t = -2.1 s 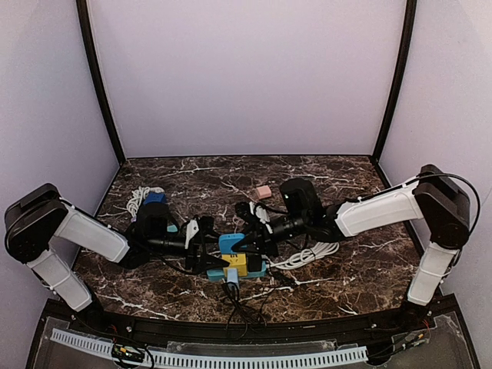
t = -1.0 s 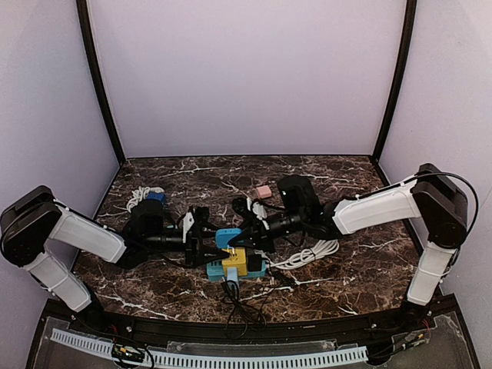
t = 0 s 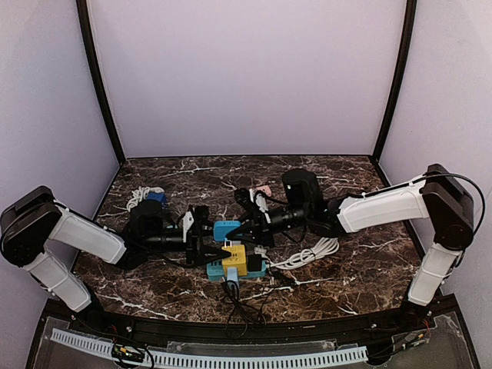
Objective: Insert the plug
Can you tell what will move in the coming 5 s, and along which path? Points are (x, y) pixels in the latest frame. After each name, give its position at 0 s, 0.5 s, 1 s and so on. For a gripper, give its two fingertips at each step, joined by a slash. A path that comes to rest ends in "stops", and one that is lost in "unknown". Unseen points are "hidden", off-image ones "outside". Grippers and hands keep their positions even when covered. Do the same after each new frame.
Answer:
light blue flat plug adapter: (227, 231) (226, 231) (227, 231) (231, 233) (231, 233) (232, 236) stops
left gripper: (231, 254)/(219, 228) (231, 248)/(220, 229) (230, 246)/(221, 229) (229, 244)/(223, 230) (229, 244)/(224, 234) (229, 247)/(224, 238) (230, 248)/(225, 238) (229, 249)/(225, 236) (229, 251)/(224, 238) stops
right gripper: (227, 236)/(235, 221) (226, 236)/(235, 221) (227, 237)/(236, 222) (230, 238)/(238, 224) (231, 238)/(238, 224) (232, 243)/(240, 228) (234, 246)/(241, 229) stops

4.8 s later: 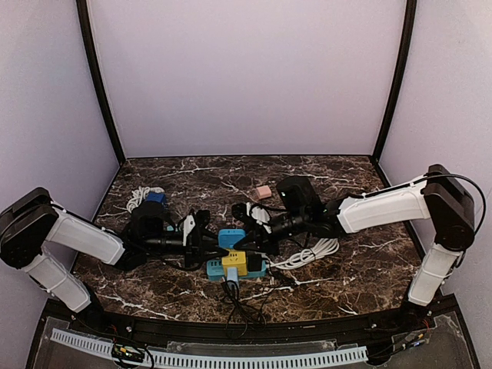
light blue flat plug adapter: (231, 238) (231, 239) (231, 241) (231, 242) (231, 245) (231, 248) (233, 248) (232, 249) (232, 253) (230, 250) (228, 247)
left gripper: (228, 252)/(223, 239) (228, 254)/(223, 240) (228, 252)/(223, 240) (228, 252)/(223, 241) (228, 254)/(223, 243) (228, 257)/(224, 246) (229, 256)/(224, 246) (228, 269)/(221, 243) (220, 272)/(217, 241) (212, 270)/(207, 240) (204, 268)/(196, 238)
right gripper: (233, 247)/(240, 230) (232, 248)/(238, 231) (233, 250)/(238, 233) (233, 252)/(238, 235) (234, 254)/(239, 237) (234, 257)/(239, 239) (235, 256)/(240, 239) (234, 259)/(238, 239) (235, 266)/(233, 235) (235, 267)/(231, 236) (235, 267)/(229, 237)

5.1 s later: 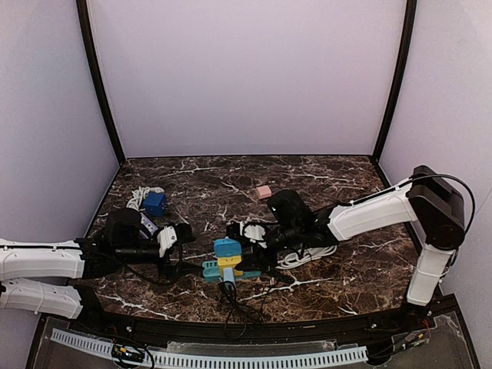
light blue flat plug adapter: (228, 247) (252, 234) (276, 220) (297, 205) (312, 189) (328, 172) (334, 166) stops
yellow cube socket: (230, 265) (252, 251) (274, 238) (293, 222) (308, 204) (324, 187) (330, 180) stops
teal power strip: (231, 271) (253, 259) (274, 247) (293, 233) (309, 217) (325, 201) (331, 195) stops
pale blue charger with black cable: (228, 278) (247, 262) (265, 247) (282, 229) (296, 209) (311, 188) (316, 181) stops
purple power strip: (151, 232) (151, 232) (151, 232) (151, 232) (151, 232) (151, 232) (151, 232) (152, 232) (166, 258) (206, 262) (218, 263)
left gripper: (204, 268)/(195, 238) (202, 269)/(194, 239) (201, 269)/(193, 240) (192, 262)/(186, 235) (173, 245)/(174, 224) (155, 228)/(161, 213) (149, 230)/(161, 218) (151, 243)/(169, 233) (170, 267)/(183, 248) (214, 271)/(221, 252) (241, 268)/(240, 252)
right gripper: (234, 268)/(229, 237) (255, 255)/(256, 229) (276, 242)/(282, 221) (293, 228)/(301, 210) (305, 211)/(311, 196) (318, 195)/(321, 181) (322, 188)/(325, 176) (321, 187)/(325, 176) (327, 189)/(330, 178) (339, 201)/(338, 185) (345, 204)/(341, 189)

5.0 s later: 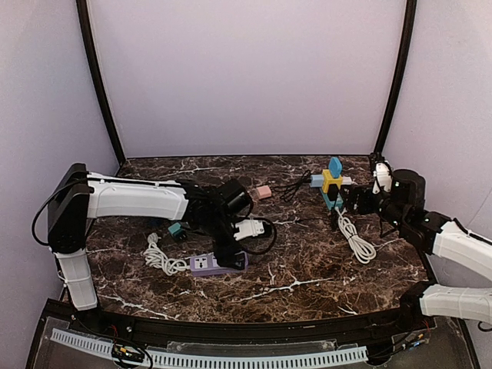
dark blue cube plug adapter: (155, 211) (155, 211) (155, 212) (156, 211) (178, 203) (192, 208) (200, 204) (200, 202) (201, 200) (205, 207) (208, 202)
left gripper: (241, 268)/(240, 252) (177, 196)/(181, 188) (156, 213)/(163, 206) (155, 214)/(162, 206) (175, 209)/(179, 196) (185, 216)/(188, 198) (193, 214)/(196, 195) (194, 212)/(197, 193) (194, 211)/(197, 192) (171, 221)/(175, 167) (198, 226)/(196, 182)
right gripper: (345, 204)/(341, 189) (341, 192)/(331, 168) (328, 177)/(315, 154) (307, 180)/(298, 160) (272, 177)/(293, 158) (246, 204)/(258, 172) (220, 219)/(228, 184) (205, 221)/(215, 187) (204, 218)/(215, 190) (210, 222)/(218, 196) (213, 218)/(221, 192)

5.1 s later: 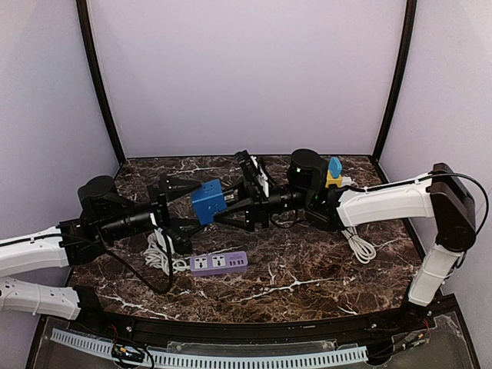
dark blue cube plug adapter: (208, 201) (208, 199) (207, 194) (204, 215) (202, 229) (199, 236) (193, 250) (196, 247) (214, 228) (217, 201) (209, 190)
left gripper: (204, 227)/(201, 184) (201, 222)/(204, 183) (198, 211)/(204, 178) (199, 234)/(204, 202) (199, 248)/(204, 217) (195, 253)/(201, 225) (187, 263)/(196, 239) (188, 260)/(199, 237) (197, 230)/(198, 192) (203, 207)/(190, 167) (206, 205)/(199, 187)
right gripper: (214, 218)/(221, 191) (213, 214)/(221, 188) (226, 217)/(227, 186) (222, 237)/(221, 200) (212, 249)/(212, 209) (201, 248)/(204, 208) (202, 248)/(199, 211) (197, 257)/(189, 227) (208, 243)/(208, 215) (210, 216)/(223, 190) (203, 206)/(217, 181)

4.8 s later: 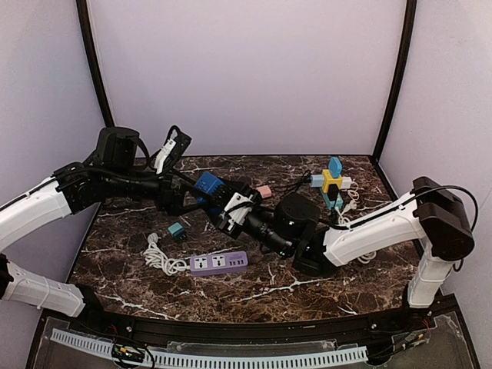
dark blue cube plug adapter: (210, 190) (207, 190) (207, 225) (209, 250) (212, 255) (214, 253) (216, 251) stops
left gripper: (206, 204)/(199, 185) (204, 205)/(200, 190) (203, 238)/(207, 220) (203, 262)/(214, 241) (207, 266)/(217, 245) (209, 264)/(219, 244) (210, 263)/(220, 243) (212, 264)/(221, 243) (212, 263)/(222, 240) (206, 258)/(218, 227) (176, 219)/(184, 204)
right gripper: (204, 206)/(218, 181) (201, 206)/(215, 181) (226, 224)/(234, 191) (241, 239)/(246, 203) (242, 247)/(246, 213) (242, 248)/(246, 214) (241, 249)/(246, 216) (240, 249)/(245, 217) (240, 241)/(247, 211) (242, 217)/(256, 191) (250, 191)/(250, 174)

